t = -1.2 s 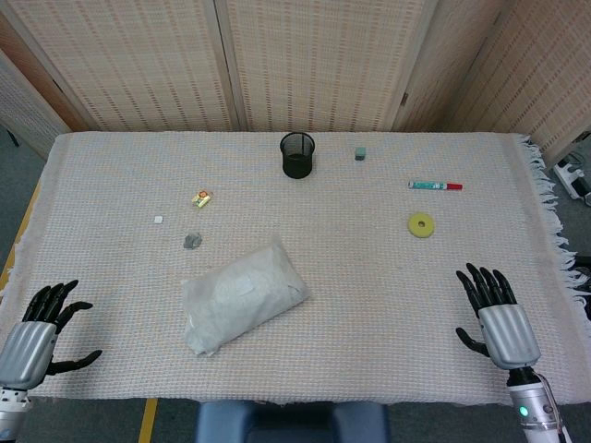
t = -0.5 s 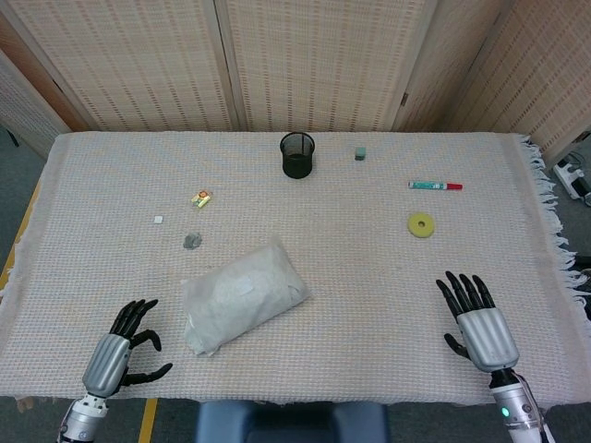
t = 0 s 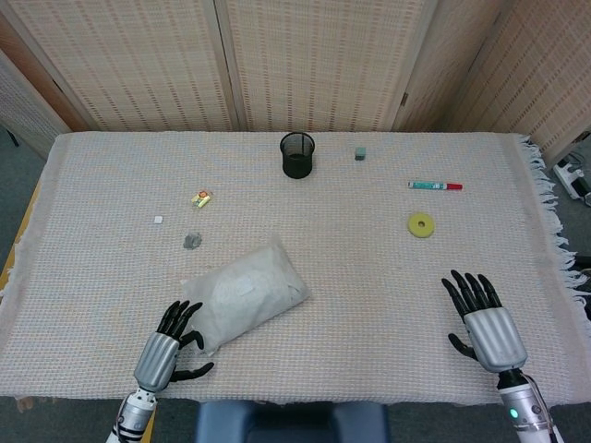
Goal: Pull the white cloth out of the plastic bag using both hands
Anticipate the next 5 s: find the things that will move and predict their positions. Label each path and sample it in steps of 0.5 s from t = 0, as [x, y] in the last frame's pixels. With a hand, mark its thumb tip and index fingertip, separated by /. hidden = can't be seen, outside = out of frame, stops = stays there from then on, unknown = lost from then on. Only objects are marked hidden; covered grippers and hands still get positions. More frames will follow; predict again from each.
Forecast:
translucent plastic bag: [243, 296] [243, 296] [243, 296] [243, 296] [243, 296] [244, 297] [242, 296] [241, 295] [240, 294] [243, 292] [273, 283]
left robot hand: [213, 364]/[202, 348] [210, 362]/[198, 348] [205, 357]/[192, 345] [202, 351]/[190, 347] [199, 349]/[189, 353] [200, 350]/[189, 356] [195, 344]/[183, 350] [193, 341]/[182, 347] [192, 339]/[180, 345] [189, 336]/[177, 343] [158, 319]/[145, 325]
right robot hand: [450, 335]/[442, 279] [449, 338]/[440, 282] [447, 340]/[438, 284] [445, 342]/[434, 287] [429, 341]/[418, 289] [371, 326]/[364, 289] [325, 303]/[325, 292] [308, 302]/[308, 293] [305, 300]/[307, 293] [307, 296]/[310, 291] [339, 283]/[342, 279]

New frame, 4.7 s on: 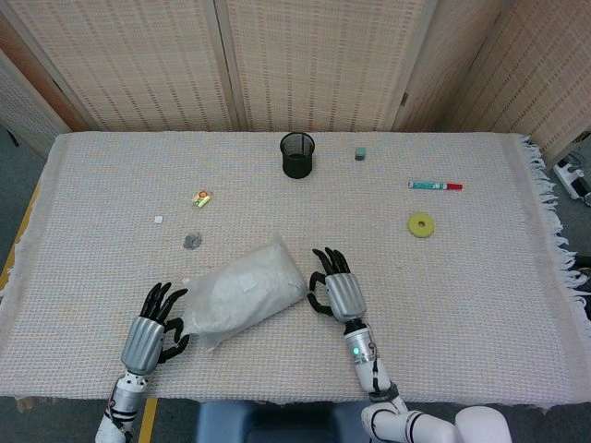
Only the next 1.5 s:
white cloth: [243, 293] [231, 298] [198, 296] [198, 296]
translucent plastic bag: [245, 292] [292, 278] [351, 277] [363, 280]
left robot hand: [188, 335]/[176, 341] [138, 308]/[124, 315] [115, 309]/[113, 296] [127, 332]/[105, 271]
right robot hand: [309, 294]/[312, 290] [359, 275]/[362, 271] [418, 271]/[422, 268] [441, 298]/[448, 244]

